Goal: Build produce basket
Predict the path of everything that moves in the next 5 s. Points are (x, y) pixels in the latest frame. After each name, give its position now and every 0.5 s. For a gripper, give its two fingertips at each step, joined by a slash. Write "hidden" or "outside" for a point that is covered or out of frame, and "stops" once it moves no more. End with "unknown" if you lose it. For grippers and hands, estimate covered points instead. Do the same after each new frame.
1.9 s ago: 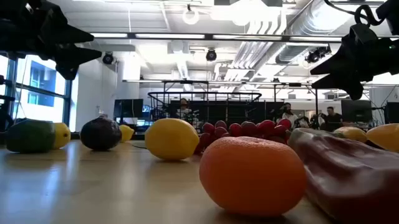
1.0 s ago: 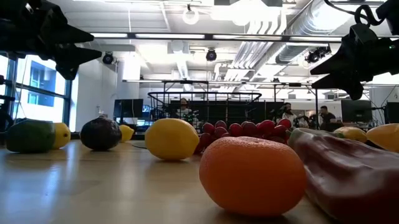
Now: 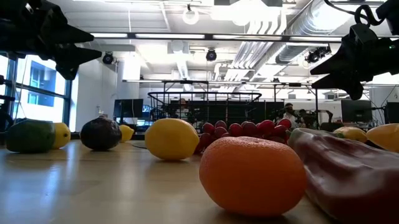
robot's left gripper: (101, 54)/(94, 41) (101, 54)/(94, 41) (101, 54)/(94, 41) (103, 57)/(98, 44) (103, 55)/(98, 39) (99, 41)/(93, 24) (104, 42)/(99, 29) (111, 63)/(104, 44) (109, 93)/(98, 79) (111, 117)/(92, 114) (112, 136)/(94, 142)

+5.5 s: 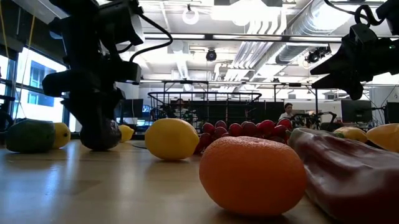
dark avocado: (100, 134) (129, 86) (167, 45) (176, 63) (178, 89) (178, 98) hidden hidden hidden hidden hidden
robot's left gripper: (111, 139)/(101, 142) (137, 93)/(131, 89) (177, 42)/(179, 39) (175, 59)/(183, 58) (178, 92)/(187, 92) (176, 102)/(185, 104) (174, 108)/(183, 109) (173, 107)/(184, 109) (176, 87)/(186, 85) (173, 65)/(180, 58) (175, 56)/(184, 39)

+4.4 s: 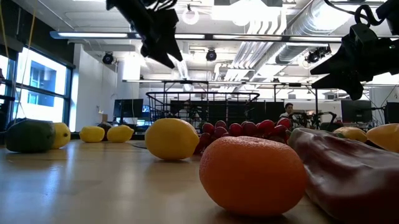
robot's left gripper: (173, 67)/(181, 61) (173, 59)/(181, 44) (176, 51)/(189, 28) (175, 48)/(189, 21) stops
robot's right gripper: (310, 75)/(311, 87) (310, 75)/(311, 87) (310, 75)/(311, 87) (308, 70)/(311, 85) (310, 38)/(308, 58) (321, 36)/(327, 56) (351, 74)/(366, 84) (375, 100)/(390, 105) (379, 122)/(392, 122) (387, 142)/outside outside

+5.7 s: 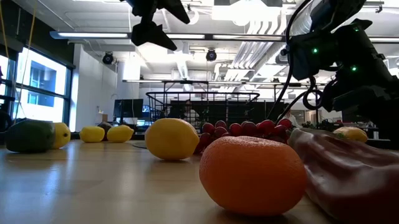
yellow-orange mango: hidden hidden (303, 65) (272, 54) (243, 55) (230, 73) (229, 96) (229, 109) hidden hidden hidden
robot's left gripper: (176, 49)/(188, 25) (176, 49)/(187, 28) (169, 45)/(177, 30) (156, 59)/(162, 49) (153, 61)/(162, 50) (152, 61)/(163, 50) (152, 61)/(163, 50) (148, 63)/(159, 52) (140, 67)/(149, 58) (133, 71)/(135, 67) (125, 87)/(122, 88)
robot's right gripper: outside (362, 128)/(367, 127) (296, 81)/(301, 83) (249, 46)/(254, 50) (225, 42)/(228, 45) (223, 60)/(226, 62) (223, 83)/(226, 84) (223, 97)/(226, 98) (221, 94)/(229, 98) (218, 77)/(226, 81) (214, 58)/(222, 63)

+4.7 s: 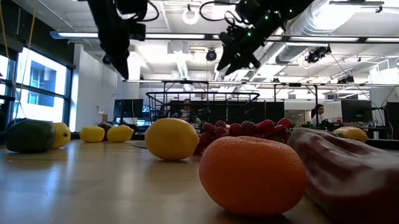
yellow lemon: (120, 134) (120, 134) (120, 134) (120, 134) (120, 134) (120, 134) (120, 129) (125, 104) (136, 75) (156, 51) (174, 45)
robot's left gripper: (127, 80)/(127, 77) (123, 93)/(119, 93) (125, 105)/(122, 106) (124, 120)/(120, 123) (121, 132)/(118, 135) (120, 135)/(118, 137) (120, 128)/(118, 130) (125, 105)/(126, 106) (136, 75)/(139, 74) (157, 54)/(161, 51) (174, 48)/(179, 44)
robot's right gripper: (217, 70)/(224, 74) (213, 54)/(221, 59) (213, 54)/(221, 59) (213, 54)/(221, 59) (213, 54)/(221, 59) (213, 54)/(221, 59) (213, 53)/(220, 59) (213, 53)/(221, 59) (213, 53)/(221, 59) (216, 55)/(224, 60) (220, 58)/(229, 62)

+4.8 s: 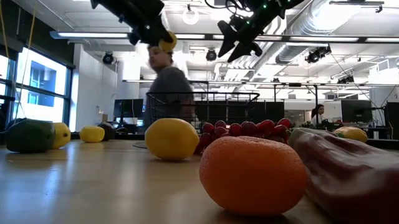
yellow lemon: (168, 41) (183, 52) (195, 82) (198, 106) (195, 113) (196, 119) (195, 135) stops
robot's left gripper: (168, 46)/(173, 42) (183, 57)/(188, 53) (194, 86)/(199, 82) (195, 110)/(201, 108) (193, 117)/(199, 116) (193, 116)/(200, 115) (192, 109)/(200, 109) (193, 89)/(199, 89) (175, 78)/(181, 77) (165, 67)/(170, 64) (157, 63)/(160, 57)
robot's right gripper: (218, 57)/(227, 61) (224, 60)/(233, 64) (227, 61)/(236, 65) (228, 64)/(237, 67) (228, 64)/(237, 67) (228, 64)/(238, 68) (229, 65)/(238, 68) (233, 58)/(242, 63) (242, 66)/(254, 71) (244, 58)/(258, 66) (277, 63)/(290, 67)

